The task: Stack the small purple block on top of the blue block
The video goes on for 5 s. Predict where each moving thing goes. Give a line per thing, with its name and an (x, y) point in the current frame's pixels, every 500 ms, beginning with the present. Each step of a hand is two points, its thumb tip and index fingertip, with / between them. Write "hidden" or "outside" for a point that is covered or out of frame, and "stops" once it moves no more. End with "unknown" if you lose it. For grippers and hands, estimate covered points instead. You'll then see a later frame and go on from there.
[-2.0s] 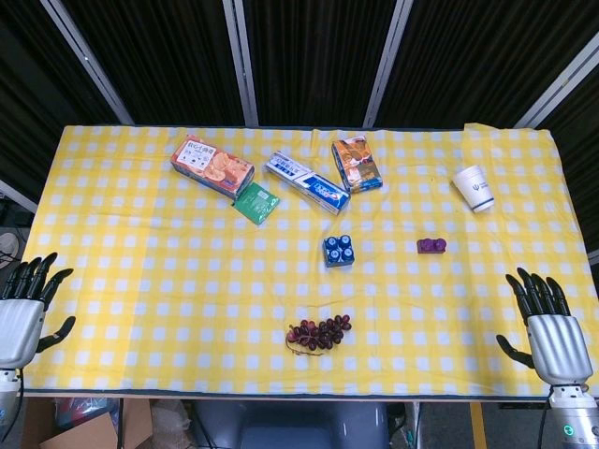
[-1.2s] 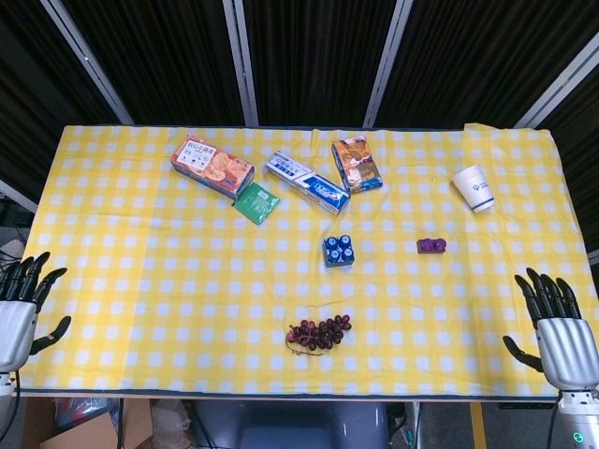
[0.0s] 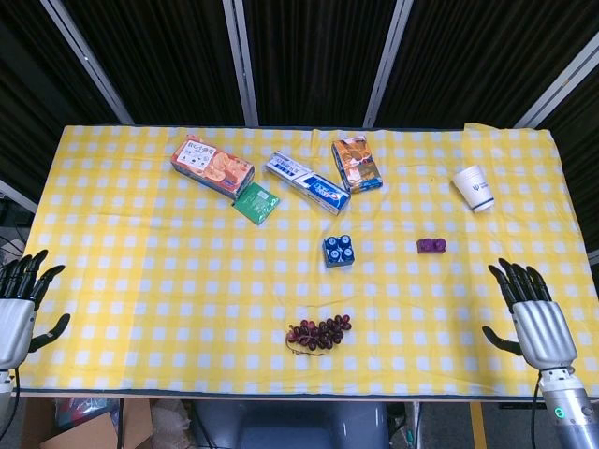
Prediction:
right robot hand: (484, 327)/(490, 266) (447, 292)/(445, 243) (433, 276)/(428, 234) (429, 266)/(425, 229) (429, 262)/(426, 232) (429, 262)/(427, 237) (430, 259)/(429, 237) (431, 257)/(430, 238) (432, 253)/(431, 237) (432, 251)/(431, 235) (429, 250)/(426, 234)

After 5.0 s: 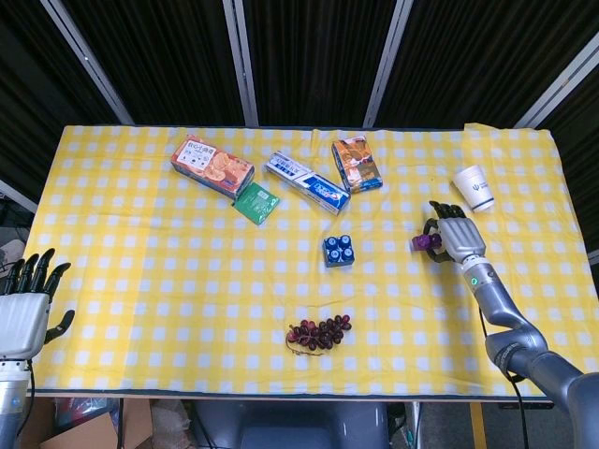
small purple block: (427, 242) (387, 259) (363, 262) (343, 259) (336, 254) (338, 250) (339, 251) (338, 253) (341, 254) stops
right robot hand: (429, 250)/(426, 234) (390, 267)/(386, 250) (366, 270)/(359, 253) (346, 266)/(340, 250) (340, 262)/(334, 245) (343, 258)/(336, 242) (343, 259)/(336, 243) (343, 260)/(337, 244) (345, 262)/(339, 246) stops

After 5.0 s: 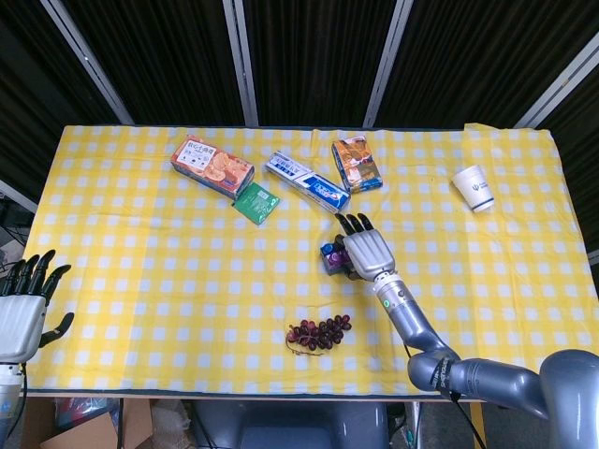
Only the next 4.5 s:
right robot hand: (344, 267)/(337, 250) (346, 263)/(330, 223) (356, 265)/(341, 232) (366, 280)/(354, 252) (361, 282)/(352, 254) (358, 280)/(349, 252) (356, 281)/(343, 255) (366, 285)/(353, 258) (403, 295)/(389, 258) (470, 325)/(463, 285)

